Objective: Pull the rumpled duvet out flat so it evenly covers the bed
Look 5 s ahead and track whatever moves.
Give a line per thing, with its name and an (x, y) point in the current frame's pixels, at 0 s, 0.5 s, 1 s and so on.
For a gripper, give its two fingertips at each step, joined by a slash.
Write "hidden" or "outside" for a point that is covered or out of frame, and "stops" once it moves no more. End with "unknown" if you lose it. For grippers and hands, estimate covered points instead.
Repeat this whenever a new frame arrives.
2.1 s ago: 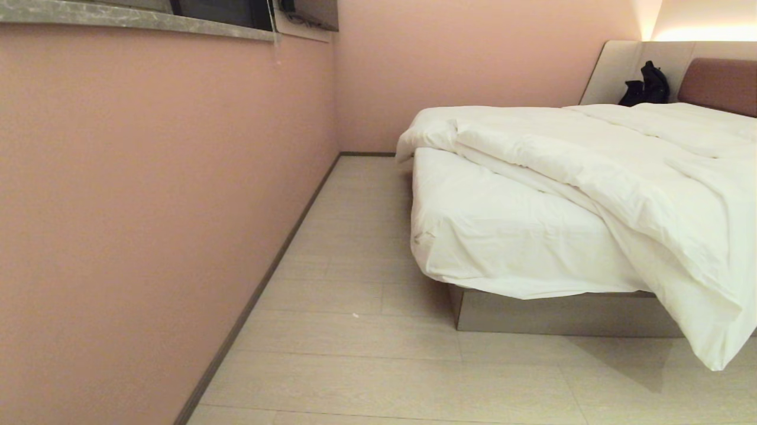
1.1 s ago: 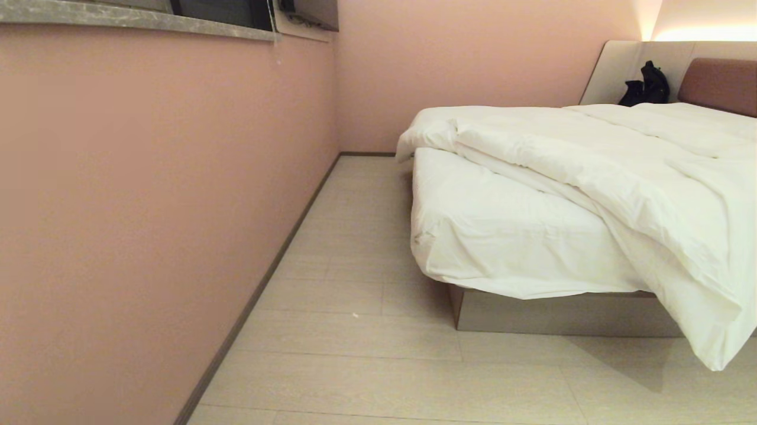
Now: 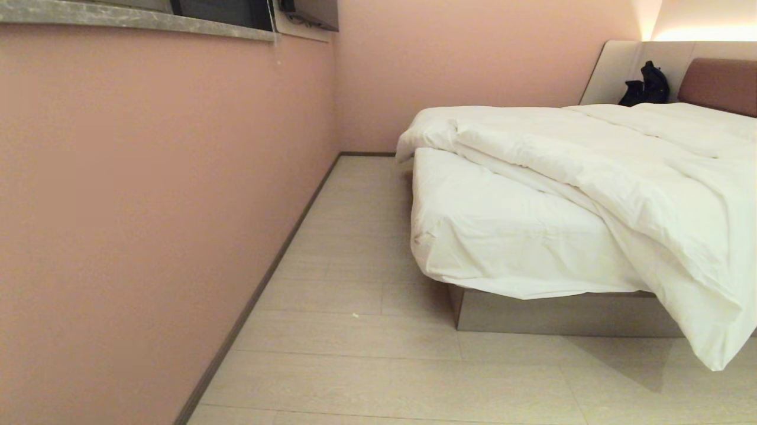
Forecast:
white duvet: (634, 179) (635, 181) (636, 183) (636, 185) (633, 182) (631, 183) (630, 183) (630, 183) (629, 189) (627, 195) (625, 202)

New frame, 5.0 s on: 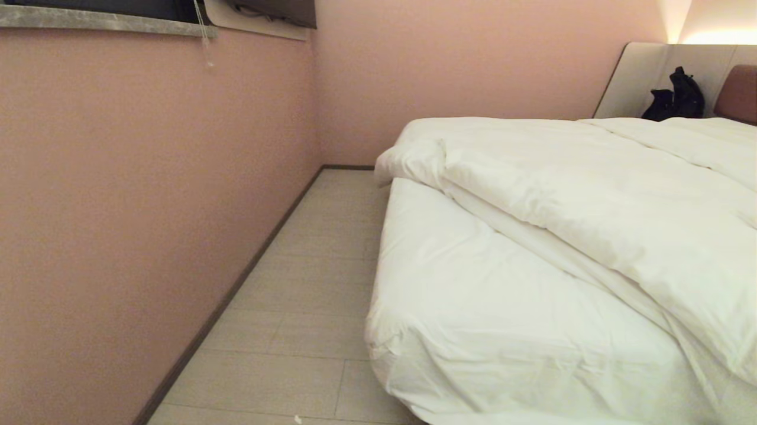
white duvet: (625, 202) (613, 221) (600, 238) (586, 247) (574, 250) (562, 253) (554, 255) stops
robot's left gripper: outside outside outside outside outside outside outside outside outside outside (101, 59)/(102, 57)

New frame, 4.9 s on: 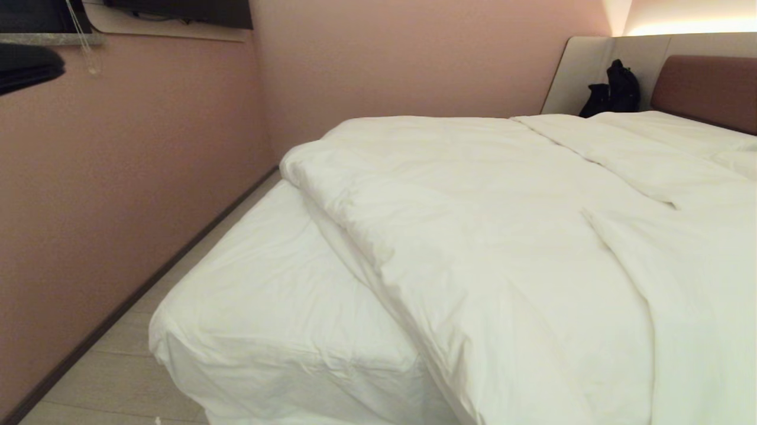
robot's left gripper: (73, 67)/(73, 65) (219, 58)/(219, 55) (310, 122)/(310, 121) (328, 164)/(329, 163) (328, 197)/(329, 196) (326, 204)/(334, 190) (324, 224)/(340, 195) (326, 229)/(344, 196) (332, 227)/(348, 191) (341, 229)/(357, 193) (351, 224)/(362, 186)

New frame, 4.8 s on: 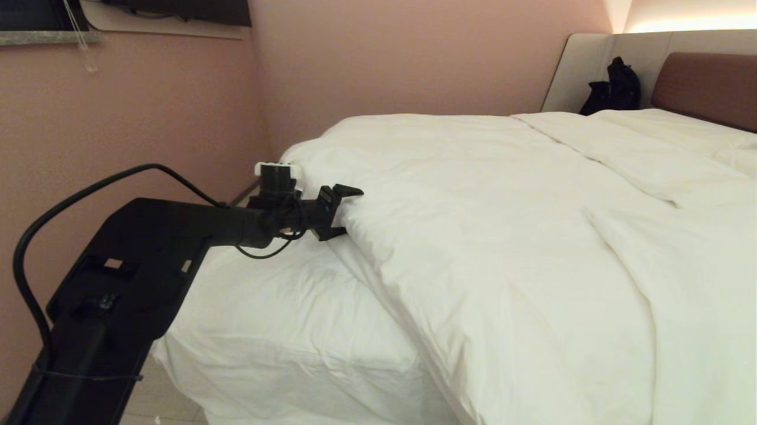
white duvet: (554, 255) (554, 255) (554, 255) (554, 255) (554, 255) (554, 255) (553, 255) (549, 256) (535, 261) (520, 266) (507, 270)
robot's left gripper: (349, 226)/(362, 189) (353, 222)/(365, 184) (363, 222)/(376, 184) (364, 222)/(376, 186) (369, 207)/(371, 201) (369, 207)/(370, 205) (365, 204)/(365, 202) (344, 203)/(345, 201) (303, 192)/(304, 190) (272, 214)/(272, 212) (243, 231)/(245, 229)

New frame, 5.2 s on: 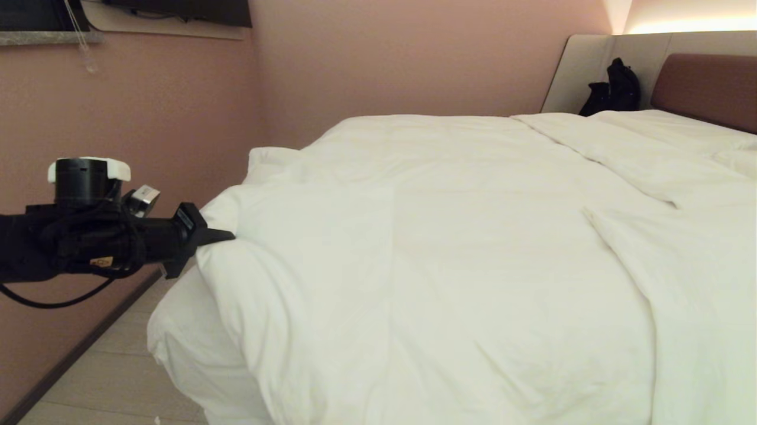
white duvet: (503, 272) (488, 276) (478, 278) (469, 280) (464, 283) stops
robot's left gripper: (233, 237)/(234, 235) (206, 250)/(207, 248) (183, 265)/(185, 263) (154, 279)/(155, 277) (121, 298)/(123, 296) (124, 339)/(126, 337) (124, 347)/(126, 345) (119, 353)/(132, 340) (78, 373)/(120, 338) (29, 349)/(91, 307) outside/(36, 236)

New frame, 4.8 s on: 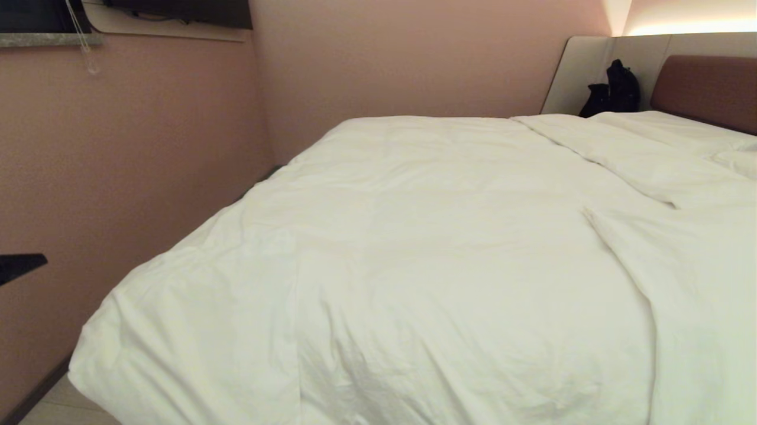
robot's left gripper: outside/(52, 256) (13, 203)/(32, 195) (114, 188)/(115, 188) (226, 226)/(227, 226) (256, 244)/(257, 244) (269, 240)/(270, 240) (270, 236)/(286, 252) (280, 233)/(305, 254) (277, 222)/(309, 244) (273, 234)/(306, 258) (271, 233)/(305, 258)

